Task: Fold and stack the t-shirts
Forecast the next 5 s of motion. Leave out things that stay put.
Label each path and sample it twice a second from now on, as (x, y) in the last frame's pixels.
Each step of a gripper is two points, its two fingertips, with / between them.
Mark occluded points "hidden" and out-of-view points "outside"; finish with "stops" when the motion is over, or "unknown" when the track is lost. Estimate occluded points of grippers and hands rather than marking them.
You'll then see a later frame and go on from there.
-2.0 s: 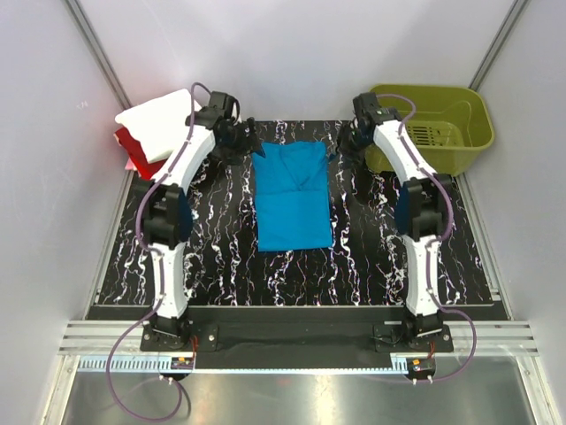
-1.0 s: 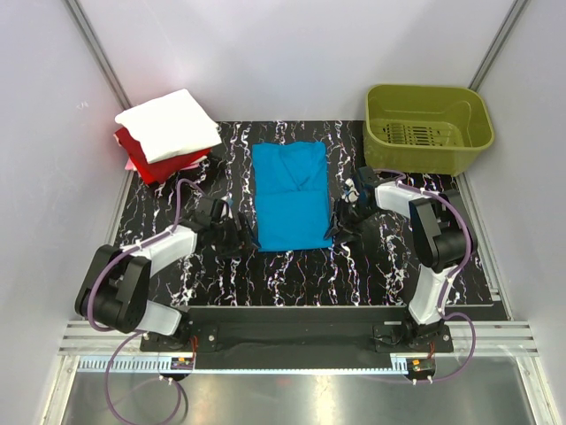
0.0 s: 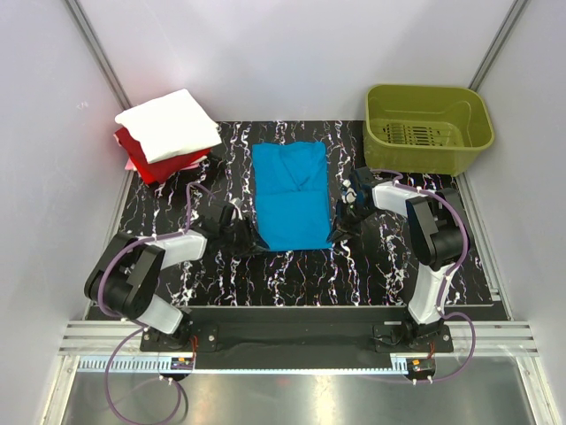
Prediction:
blue t-shirt: (292, 196) (292, 196) (291, 204) (293, 221) (295, 225) (295, 221) (295, 215) (295, 214) (295, 214) (295, 216) (278, 192)
robot's left gripper: (260, 252)/(268, 249) (264, 251)/(265, 251) (264, 254)/(264, 254) (255, 262)/(255, 262) (254, 223)/(254, 223) (258, 201)/(258, 201) (247, 185)/(264, 180) (242, 203)/(262, 198) (249, 203)/(268, 198) (263, 202)/(263, 202) (259, 162)/(259, 162)
robot's right gripper: (328, 241)/(330, 242) (329, 241)/(329, 242) (330, 247)/(330, 247) (337, 256)/(337, 256) (333, 218)/(333, 218) (331, 199)/(331, 199) (322, 170)/(339, 181) (322, 223)/(341, 233) (316, 254)/(334, 262) (313, 252)/(330, 259) (313, 252)/(329, 259)

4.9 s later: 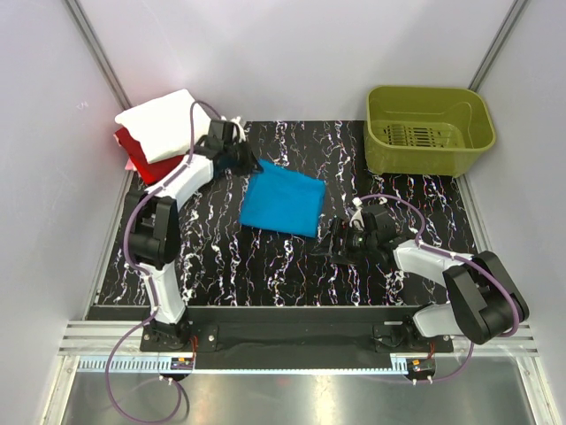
blue t-shirt: (283, 200) (259, 164) (238, 133) (211, 111) (194, 105) (175, 105) (169, 112) stops
robot's left gripper: (261, 170)/(261, 170) (249, 141)/(249, 141) (228, 105)/(228, 105) (196, 80)/(196, 80) (170, 74)/(170, 74) (140, 76)/(140, 76) (127, 94)/(127, 94) (111, 118)/(122, 103) (114, 141)/(131, 120) (91, 138)/(112, 113) (96, 183)/(119, 158)

